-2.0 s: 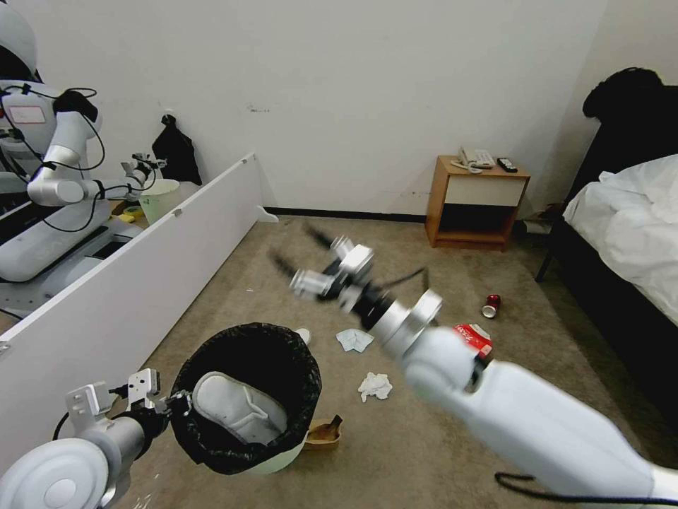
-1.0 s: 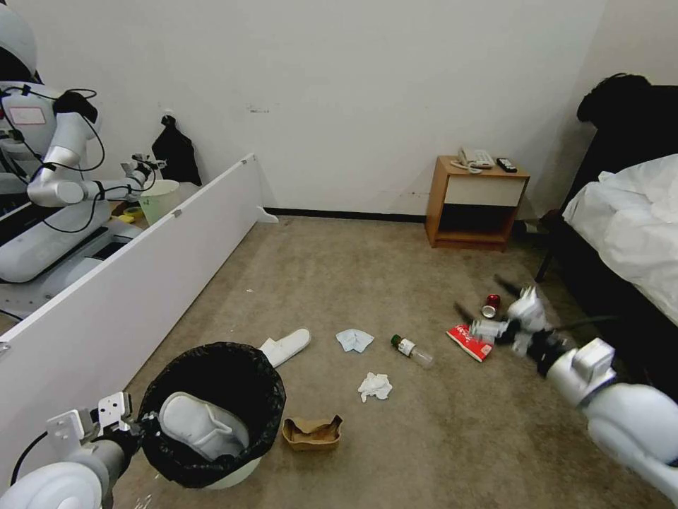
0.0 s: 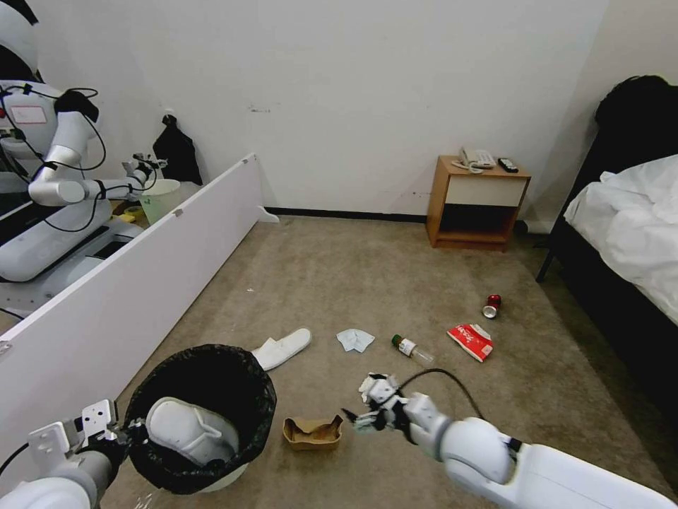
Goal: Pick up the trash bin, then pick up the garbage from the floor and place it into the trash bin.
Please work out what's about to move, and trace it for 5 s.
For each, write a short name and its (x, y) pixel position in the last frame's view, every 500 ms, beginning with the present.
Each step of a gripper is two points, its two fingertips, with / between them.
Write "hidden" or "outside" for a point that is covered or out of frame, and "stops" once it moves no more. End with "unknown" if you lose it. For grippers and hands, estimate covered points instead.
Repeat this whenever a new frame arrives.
brown paper bag: (311, 434) (311, 434) (311, 434) (311, 434) (311, 434) (311, 434) (311, 434) (311, 434) (311, 434) (310, 434) (310, 414)
robot's right gripper: (376, 376)/(349, 410) (356, 399)/(329, 434) (349, 400)/(325, 435) (355, 394)/(332, 427) (325, 384)/(304, 418) (322, 400)/(303, 435) (319, 410)/(302, 446) (328, 415)/(312, 450) (325, 419)/(311, 449) (323, 434)/(318, 446) (319, 440)/(319, 440)

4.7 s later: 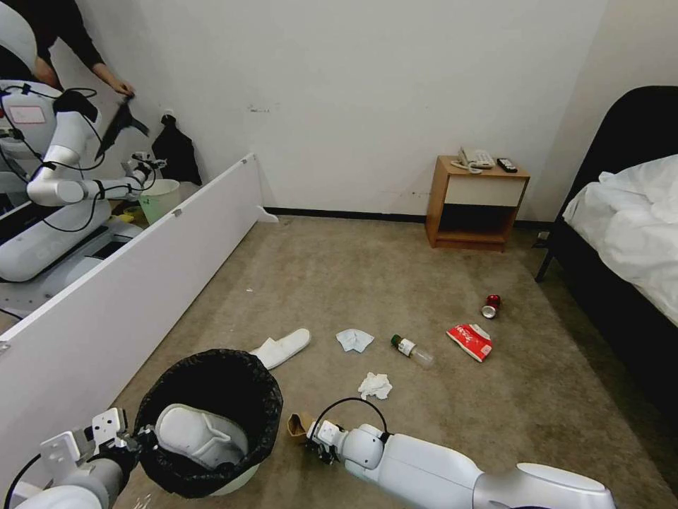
trash bin with black liner: (209, 422) (212, 425) (220, 412) (222, 407) (222, 403) (222, 401) (221, 399) (220, 399) (219, 400) (217, 403) (215, 406)
white slipper: (202, 437) (203, 439) (213, 427) (214, 420) (215, 417) (214, 413) (214, 411) (213, 411) (213, 413) (209, 417) (205, 420)
brown paper bag: (310, 433) (309, 401) (325, 300) (297, 234) (228, 273) (210, 323) (209, 352) (218, 372) (229, 399) (229, 408) (226, 412)
robot's left gripper: (153, 425)/(154, 424) (156, 427)/(157, 426) (165, 415)/(166, 414) (166, 407)/(167, 407) (168, 404)/(169, 403) (168, 400)/(169, 399) (167, 397)/(168, 397) (167, 398)/(168, 397) (167, 399)/(168, 398) (166, 401)/(167, 401) (162, 404)/(163, 404)
robot's right gripper: (321, 440)/(320, 443) (318, 428)/(318, 428) (334, 327)/(334, 328) (307, 240)/(307, 240) (239, 283)/(239, 283) (223, 338)/(222, 338) (214, 377)/(213, 377) (230, 391)/(230, 391) (236, 379)/(221, 396) (247, 352)/(209, 393) (279, 277)/(235, 310)

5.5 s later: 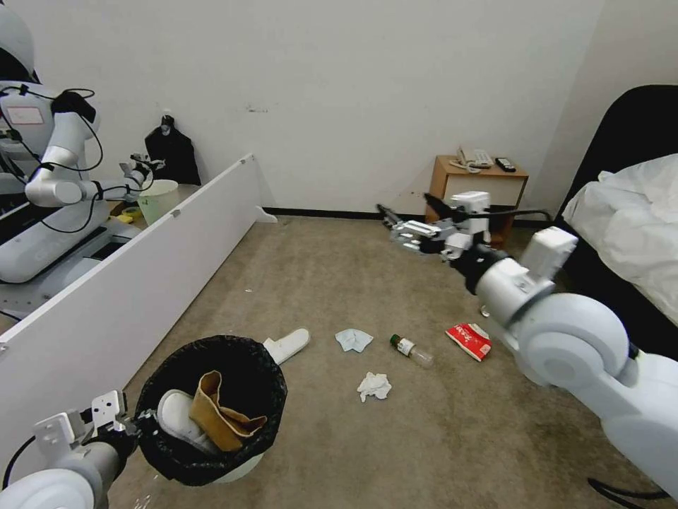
trash bin with black liner: (212, 409) (205, 417) (197, 425) (202, 426) (202, 422) (202, 421) (202, 421) (200, 423) (198, 423) (201, 424) (204, 424)
white slipper: (200, 424) (192, 432) (184, 441) (188, 442) (189, 437) (189, 436) (188, 436) (186, 438) (185, 437) (188, 438) (192, 439)
brown paper bag: (222, 416) (216, 423) (209, 430) stops
clear plastic bottle with green cap: (412, 351) (412, 351) (412, 351) (412, 355) (414, 367) (424, 398) (431, 421) stops
robot's left gripper: (156, 409)/(157, 409) (151, 411)/(152, 411) (134, 429)/(135, 428) (143, 429)/(145, 428) (144, 423)/(145, 423) (144, 423)/(145, 422) (144, 424)/(145, 423) (141, 425)/(142, 425) (139, 423)/(140, 423) (144, 425)/(145, 425) (149, 424)/(150, 423)
robot's right gripper: (419, 197)/(373, 208) (570, 164)/(514, 167) outside/(632, 201) outside/(630, 262) outside/(613, 277) outside/(610, 278) outside/(606, 280) (648, 298)/(576, 301) (565, 363)/(515, 371) (527, 398)/(488, 420) (506, 413)/(472, 438)

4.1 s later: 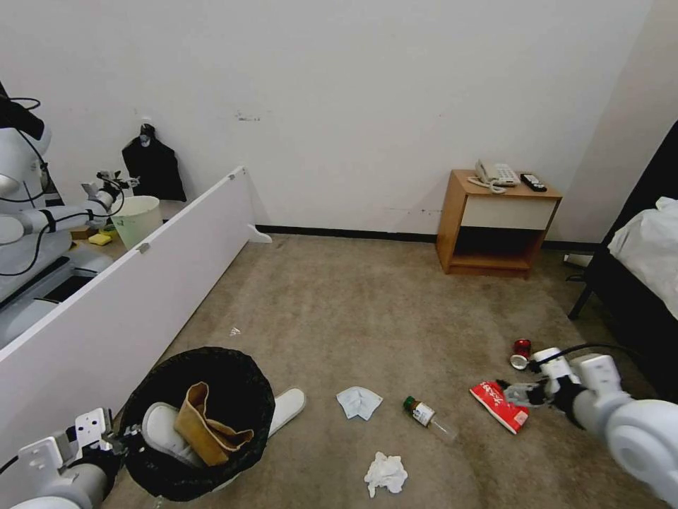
trash bin with black liner: (198, 423) (202, 424) (204, 425) (202, 427) (199, 429) (197, 430) (195, 432) (195, 432) (198, 428) (203, 422) (209, 415)
white slipper: (184, 437) (189, 438) (191, 440) (189, 442) (185, 445) (183, 446) (181, 448) (181, 448) (185, 444) (191, 438) (198, 430)
brown paper bag: (209, 427) (212, 428) (213, 429) (211, 430) (208, 432) (206, 434) (204, 436) (205, 436) (209, 432) (214, 426) (220, 418)
clear plastic bottle with green cap: (430, 419) (430, 419) (430, 419) (430, 419) (430, 419) (430, 419) (430, 419) (426, 420) (430, 402) (438, 371) (425, 331)
robot's left gripper: (139, 423)/(140, 422) (145, 426)/(146, 425) (148, 424)/(149, 424) (147, 426)/(148, 426) (143, 429)/(144, 428) (142, 432)/(143, 431) (138, 433)/(139, 433) (139, 433)/(141, 433) (139, 435)/(140, 435) (142, 435)/(143, 434) (156, 415)/(157, 415)
robot's right gripper: (549, 367)/(502, 379) (525, 401)/(487, 424) (501, 414)/(468, 439) (476, 403)/(445, 425) (459, 410)/(430, 430) (443, 405)/(415, 425) (445, 415)/(418, 435) (447, 433)/(427, 448) (443, 435)/(431, 444) (451, 431)/(438, 440) (460, 353)/(445, 362)

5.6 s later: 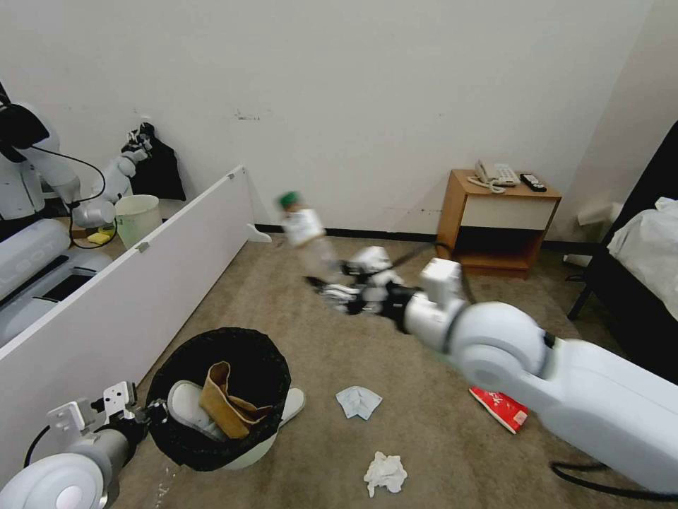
trash bin with black liner: (218, 399) (217, 395) (217, 391) (216, 389) (216, 390) (216, 391) (216, 393) (210, 396) (198, 402) (197, 407) (199, 408)
white slipper: (207, 414) (205, 410) (204, 406) (203, 405) (203, 407) (203, 409) (201, 413) (194, 416) (182, 422) (181, 427) (183, 429)
brown paper bag: (230, 403) (229, 401) (228, 398) (228, 397) (227, 399) (227, 400) (228, 402) (222, 406) (210, 411) (210, 415) (212, 417)
clear plastic bottle with green cap: (309, 239) (272, 277) (234, 316) (213, 346) (217, 362) (226, 376) (243, 382) (236, 385) (226, 391) (225, 396) (227, 397)
robot's left gripper: (166, 401)/(167, 400) (167, 395)/(168, 395) (165, 391)/(166, 390) (166, 389)/(166, 389) (164, 387)/(165, 387) (165, 390)/(166, 390) (165, 392)/(166, 392) (163, 395)/(164, 394) (145, 400)/(146, 400) (145, 406)/(146, 405) (148, 407)/(149, 407)
robot's right gripper: (367, 275)/(350, 287) (264, 298)/(246, 315) (246, 345)/(227, 364) (238, 365)/(220, 384) (238, 380)/(220, 399) (255, 371)/(226, 403) (265, 352)/(227, 391) (275, 274)/(230, 306) (423, 269)/(381, 286) (475, 364)/(438, 387) (448, 426)/(422, 463)

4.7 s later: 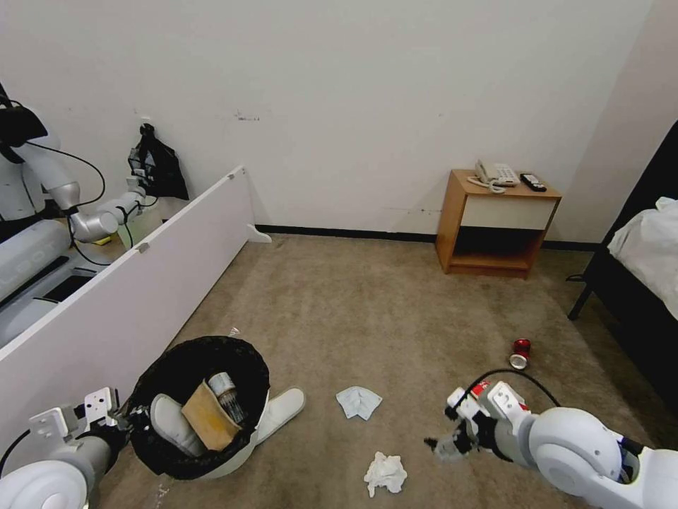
robot's right gripper: (460, 396)/(426, 425) (441, 433)/(420, 475) (419, 434)/(401, 479) (392, 439)/(375, 483) (393, 447)/(374, 490) (412, 455)/(393, 494) (429, 442)/(408, 476) (415, 432)/(393, 465) (413, 436)/(392, 469) (405, 430)/(384, 463) (398, 439)/(377, 472)

